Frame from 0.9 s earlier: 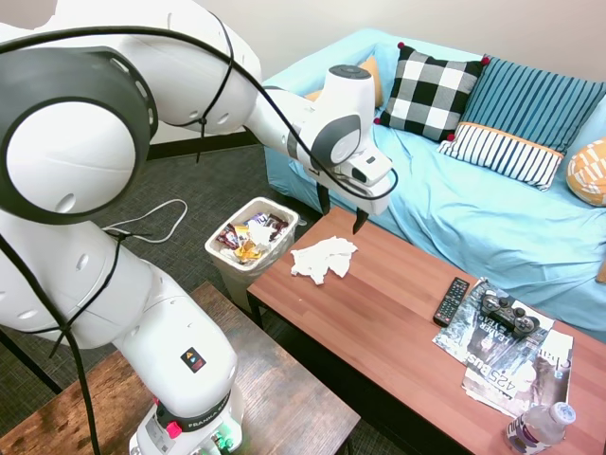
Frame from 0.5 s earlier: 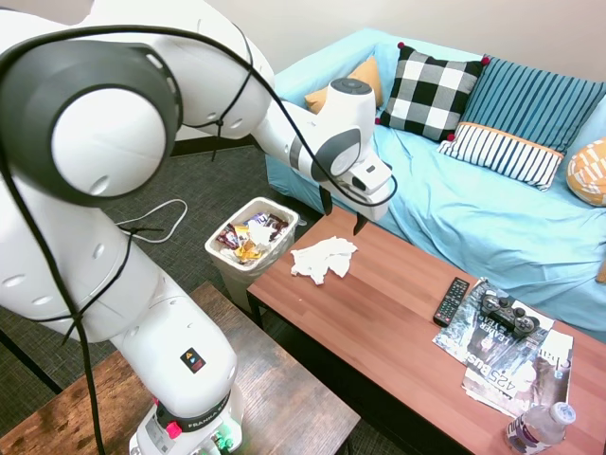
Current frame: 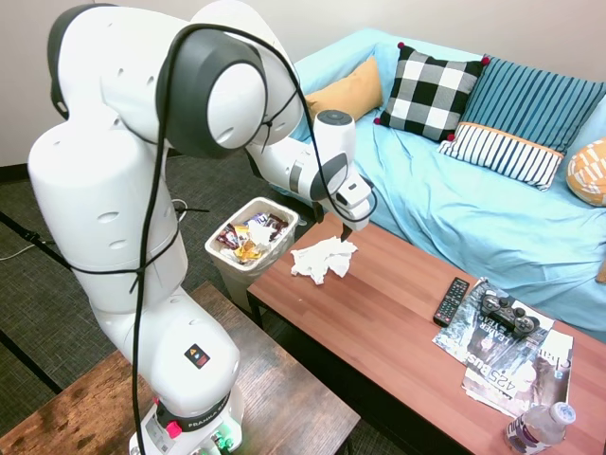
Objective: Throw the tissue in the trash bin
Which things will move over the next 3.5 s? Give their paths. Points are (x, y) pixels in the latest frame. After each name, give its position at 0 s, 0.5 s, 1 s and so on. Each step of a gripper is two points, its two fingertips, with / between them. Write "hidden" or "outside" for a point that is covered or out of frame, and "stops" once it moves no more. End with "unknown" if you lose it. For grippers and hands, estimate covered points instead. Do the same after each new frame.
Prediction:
crumpled white tissue: (323, 259) (323, 259) (324, 260) (324, 262) (324, 260) (323, 252) (287, 218) (257, 214)
robot gripper: (319, 223)/(342, 241) (313, 233)/(330, 249) (317, 240)/(330, 252) (323, 248)/(331, 255) (326, 250)/(331, 254) (325, 239)/(329, 242) (287, 203)/(290, 206) (254, 198)/(258, 202)

